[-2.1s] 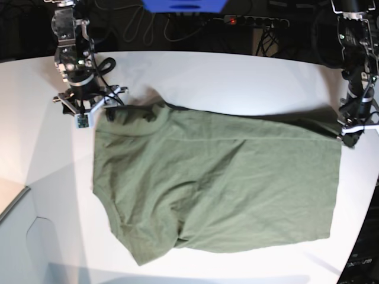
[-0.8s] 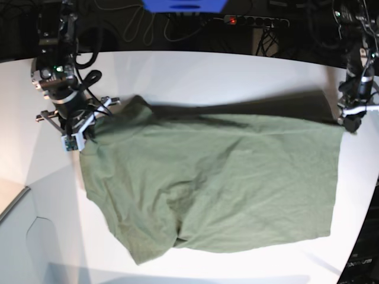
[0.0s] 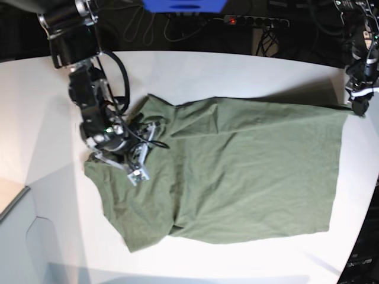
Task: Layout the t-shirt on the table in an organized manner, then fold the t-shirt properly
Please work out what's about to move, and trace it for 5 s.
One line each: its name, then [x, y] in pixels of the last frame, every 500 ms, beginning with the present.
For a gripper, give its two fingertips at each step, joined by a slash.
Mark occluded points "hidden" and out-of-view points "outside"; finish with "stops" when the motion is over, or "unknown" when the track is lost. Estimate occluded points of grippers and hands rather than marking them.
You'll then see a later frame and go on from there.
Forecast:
green t-shirt: [217, 168] [217, 168] [217, 168] [214, 166] [208, 162] [206, 158] [205, 156] [205, 154] [203, 152] [202, 150] [201, 148]
robot's left gripper: [361, 112]/[360, 113] [360, 111]/[360, 112] [360, 112]/[359, 112] [360, 112]/[359, 113] [360, 113]/[359, 113] [360, 112]/[359, 113] [360, 112]/[359, 113] [360, 113]/[359, 113] [360, 113]/[359, 114] [357, 111]/[357, 112] [354, 104]/[353, 105]
robot's right gripper: [141, 151]/[139, 152] [148, 160]/[128, 168] [139, 145]/[119, 152] [133, 141]/[128, 142] [115, 134]/[113, 135] [113, 115]/[103, 117] [117, 120]/[99, 124] [108, 112]/[91, 115] [106, 101]/[101, 102] [103, 92]/[101, 92] [79, 61]/[78, 61]

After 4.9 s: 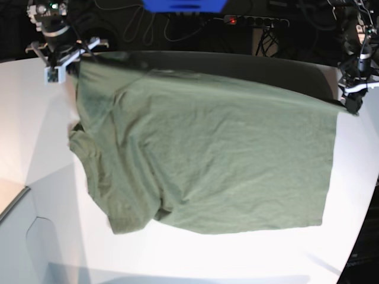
green t-shirt: [201, 149] [200, 145] [199, 142] [200, 140] [200, 140] [200, 140] [200, 139] [208, 138] [216, 136] stops
robot's left gripper: [355, 109]/[354, 109] [352, 97]/[351, 98] [351, 93]/[351, 93] [358, 92]/[358, 92] [359, 91]/[358, 91] [359, 91]/[358, 92] [359, 91]/[358, 92] [361, 100]/[361, 101] [363, 100]/[362, 101] stops
robot's right gripper: [77, 72]/[76, 72] [90, 45]/[89, 45] [84, 46]/[80, 45] [57, 117]/[43, 115] [97, 176]/[85, 174] [103, 178]/[91, 176] [99, 180]/[97, 180] [118, 132]/[117, 133] [144, 108]/[127, 117] [114, 178]/[98, 180] [119, 174]/[107, 175]

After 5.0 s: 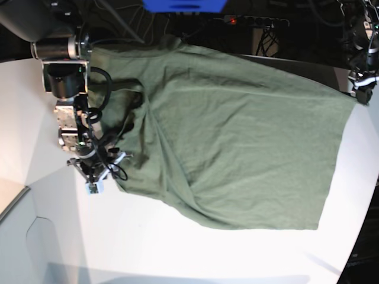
green t-shirt: [215, 135] [208, 140] [207, 140] [206, 140] [206, 140] [204, 140] [203, 140] [203, 140] [201, 142] [194, 150] [188, 156]
robot's left gripper: [365, 101]/[364, 101] [364, 100]/[364, 101] [364, 100]/[364, 101] [364, 100]/[364, 101] [363, 100]/[362, 101] [356, 98]/[356, 99] [352, 101]/[351, 101] [353, 95]/[353, 96] [353, 96]/[353, 96] [349, 105]/[349, 106] [333, 104]/[332, 105]
robot's right gripper: [119, 174]/[107, 175] [100, 228]/[99, 228] [101, 227]/[94, 226] [99, 198]/[82, 198] [121, 165]/[107, 167] [117, 187]/[103, 187] [99, 224]/[85, 223] [111, 195]/[110, 196] [111, 121]/[110, 121] [84, 153]/[83, 153] [75, 157]/[73, 157]

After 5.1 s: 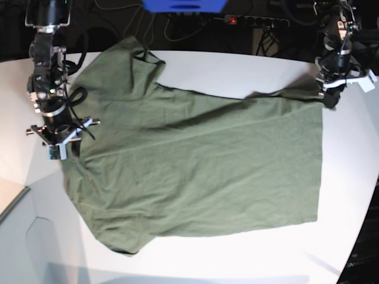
green t-shirt: [187, 157] [186, 157] [186, 157] [186, 157] [183, 151] [182, 147] [181, 149] [187, 165] [192, 174] [195, 175] [197, 176]
robot's left gripper: [331, 105]/[331, 105] [333, 106]/[333, 107] [333, 107]/[333, 107] [334, 106]/[334, 107] [338, 102]/[338, 103] [332, 86]/[332, 86] [333, 89]/[333, 89] [337, 116]/[337, 116] [342, 132]/[341, 132] [347, 139]/[346, 139] [348, 146]/[348, 147]
robot's right gripper: [78, 153]/[68, 154] [91, 82]/[69, 81] [106, 68]/[84, 68] [97, 72]/[96, 72] [78, 66]/[77, 66] [61, 73]/[61, 73] [52, 91]/[51, 91] [65, 146]/[64, 146] [80, 181]/[79, 181] [95, 194]/[94, 194] [98, 197]/[97, 197]

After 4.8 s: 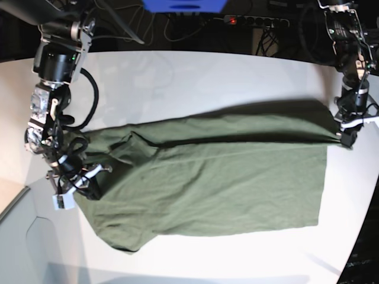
green t-shirt: [197, 176] [197, 176] [197, 177] [197, 177] [197, 177] [197, 177] [197, 177] [195, 177] [193, 183] [194, 170] [194, 154]
robot's left gripper: [348, 144]/[348, 145] [348, 147]/[347, 148] [337, 153]/[337, 154] [334, 153]/[326, 165] [335, 115]/[325, 129] [331, 116]/[324, 129] [319, 125]/[317, 127] [321, 123]/[321, 124] [338, 152]/[337, 153] [339, 142]/[338, 143] [335, 103]/[334, 104]
robot's right gripper: [98, 197]/[97, 197] [97, 198]/[97, 198] [94, 189]/[94, 189] [109, 180]/[93, 183] [83, 173]/[66, 174] [78, 166]/[61, 167] [77, 147]/[62, 148] [67, 139]/[65, 139] [56, 173]/[53, 173] [60, 140]/[57, 140] [65, 90]/[62, 90]

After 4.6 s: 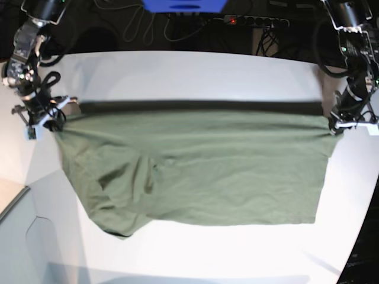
green t-shirt: [194, 167] [194, 150] [193, 134] [193, 130] [193, 130] [193, 130] [193, 130] [193, 130] [192, 126] [191, 116] [189, 111]
robot's left gripper: [337, 131]/[336, 132] [334, 99]/[333, 100] [332, 95]/[331, 97] [344, 108]/[332, 121] [359, 170]/[345, 186] [331, 172]/[314, 183] [331, 166]/[314, 178] [315, 171]/[313, 172] [321, 171]/[320, 172] [329, 160]/[328, 160] [319, 132]/[319, 132]
robot's right gripper: [59, 130]/[57, 130] [65, 84]/[63, 84] [68, 75]/[63, 77] [45, 106]/[30, 106] [71, 172]/[58, 171] [81, 174]/[66, 171] [90, 173]/[76, 171] [90, 172]/[89, 172] [72, 173]/[71, 173] [71, 159]/[70, 159] [74, 128]/[73, 128]

